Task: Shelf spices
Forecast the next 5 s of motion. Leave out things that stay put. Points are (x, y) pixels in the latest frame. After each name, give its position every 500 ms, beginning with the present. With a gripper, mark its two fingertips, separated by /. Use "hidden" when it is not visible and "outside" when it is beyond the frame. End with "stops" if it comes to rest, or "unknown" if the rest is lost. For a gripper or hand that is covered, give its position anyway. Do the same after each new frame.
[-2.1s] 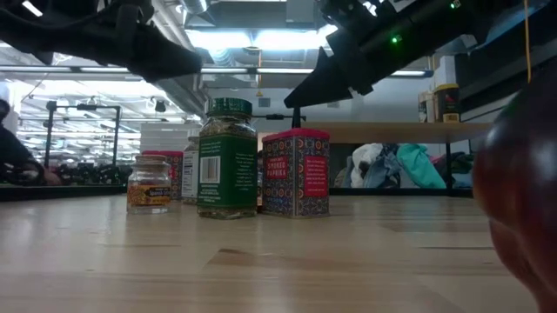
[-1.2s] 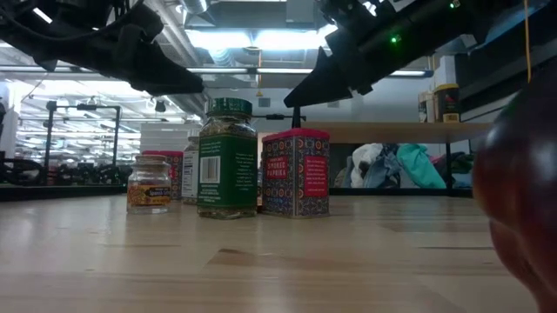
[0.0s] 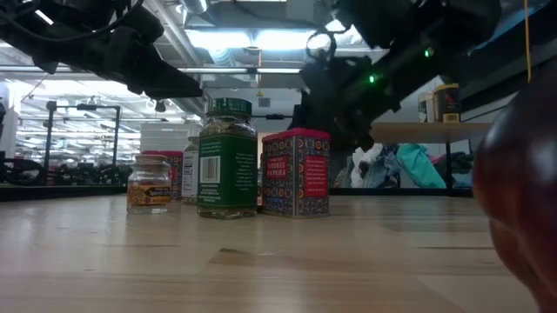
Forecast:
dark green spice tin: hidden hidden hidden (286, 150) (300, 103) (321, 90) (324, 104) (320, 107) stops
robot's right gripper: (279, 150)/(299, 161) (288, 156)/(300, 158) (286, 156)/(297, 156) (289, 157)/(297, 156) (307, 67)/(314, 69) (325, 81)/(331, 83) (324, 93)/(329, 95) (322, 96)/(329, 100) (318, 100)/(326, 105) (316, 100)/(326, 105) (319, 81)/(331, 87)

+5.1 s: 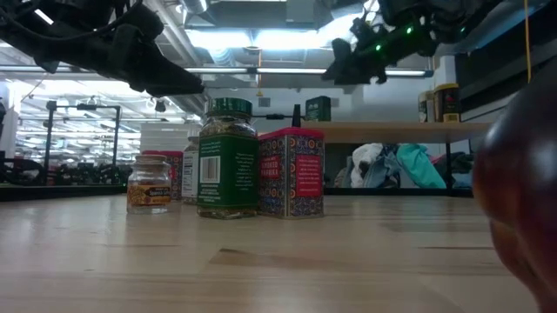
dark green spice tin: (318, 110) (316, 110) (309, 110) (305, 109) (305, 108) (304, 108) (301, 108) stops
robot's right gripper: (324, 77)/(337, 81) (336, 111)/(349, 109) (320, 112)/(333, 113) (315, 117)/(328, 118) (306, 113)/(318, 115) (313, 112)/(325, 113) (307, 110)/(319, 111) (309, 105)/(321, 106) (299, 110)/(311, 110) (302, 116)/(314, 115) (297, 107)/(309, 108)

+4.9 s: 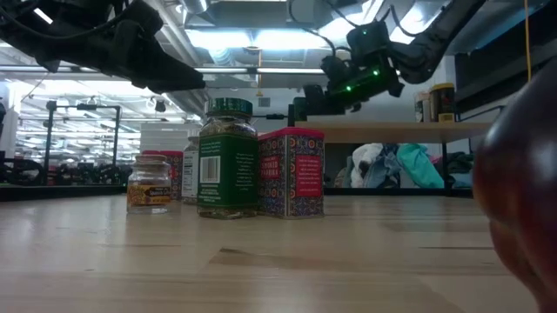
dark green spice tin: hidden hidden hidden hidden hidden hidden hidden hidden (177, 145) (195, 72) (237, 60)
robot's left gripper: (205, 84)/(202, 79) (205, 84)/(202, 79) (198, 94)/(202, 93) (186, 114)/(190, 113) (179, 157)/(180, 157) (181, 150)/(182, 148) (170, 160)/(170, 158) (171, 176)/(170, 176) (178, 146)/(178, 146) (196, 68)/(195, 65) (242, 53)/(239, 48)
robot's right gripper: (300, 111)/(311, 111) (296, 97)/(308, 97) (303, 40)/(313, 43) (302, 49)/(310, 51) (305, 59)/(313, 60) (307, 63)/(314, 63) (306, 62)/(313, 63) (306, 62)/(313, 63) (307, 57)/(314, 58) (303, 31)/(307, 41) (280, 30)/(283, 46)

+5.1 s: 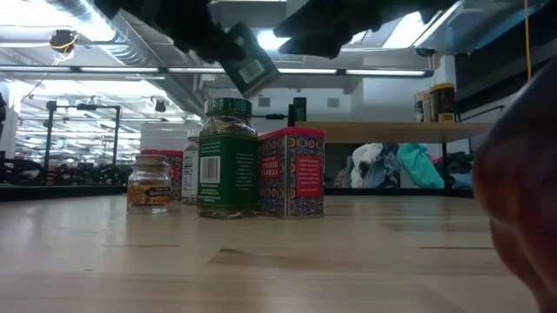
dark green spice tin: (246, 60) (256, 58) (266, 56) (283, 58) (323, 74) (328, 95) (327, 103) (324, 106) (320, 109) stops
robot's left gripper: (249, 61)/(245, 57) (256, 71)/(253, 67) (261, 63)/(258, 58) (253, 65)/(252, 58) (246, 69)/(246, 62) stops
robot's right gripper: (273, 32)/(277, 48) (263, 60)/(267, 69) (263, 65)/(265, 70) (293, 51)/(297, 53) (324, 82)/(332, 82) (326, 101)/(334, 102) (325, 114)/(335, 116) (317, 114)/(330, 116) (321, 106)/(334, 103) (328, 109)/(341, 103) (324, 116)/(336, 114)

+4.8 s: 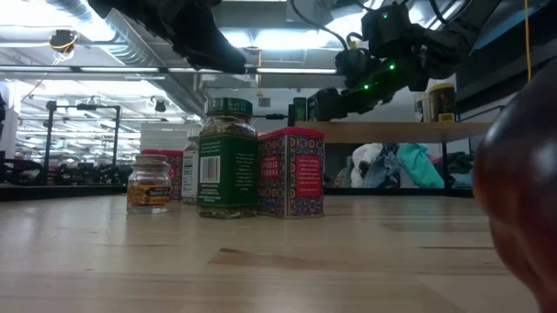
robot's left gripper: (245, 70)/(245, 63) (246, 68)/(246, 61) (246, 68)/(246, 61) (246, 68)/(246, 61) (247, 67)/(246, 60) (249, 63)/(249, 56) (249, 63)/(249, 56) (247, 66)/(247, 59) (239, 78)/(238, 73) (192, 89)/(199, 91) (151, 125)/(163, 128)
robot's right gripper: (325, 114)/(338, 111) (322, 118)/(334, 117) (314, 114)/(324, 114) (315, 113)/(325, 114) (316, 114)/(327, 114) (316, 114)/(326, 114) (311, 106)/(320, 108) (312, 102)/(322, 103) (329, 54)/(336, 58) (337, 48)/(342, 53) (338, 52)/(343, 56)

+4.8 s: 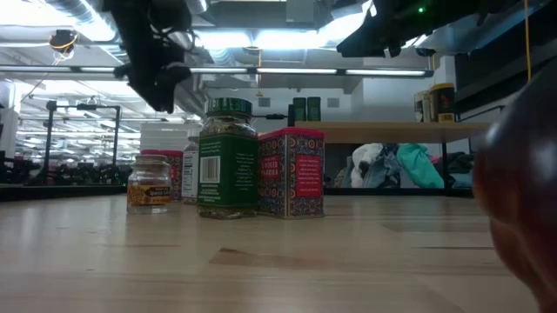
robot's left gripper: (160, 111)/(171, 113) (150, 139)/(163, 142) (149, 154)/(163, 156) (152, 156)/(166, 157) (149, 158)/(163, 159) (154, 158)/(167, 160) (162, 148)/(173, 151) (155, 150)/(168, 152) (145, 158)/(154, 159) (152, 151)/(156, 154) (161, 140)/(157, 147)
robot's right gripper: (337, 50)/(343, 54) (339, 55)/(344, 59) (339, 55)/(344, 59) (339, 55)/(344, 60) (339, 55)/(344, 60) (339, 55)/(344, 60) (340, 58)/(345, 63) stops

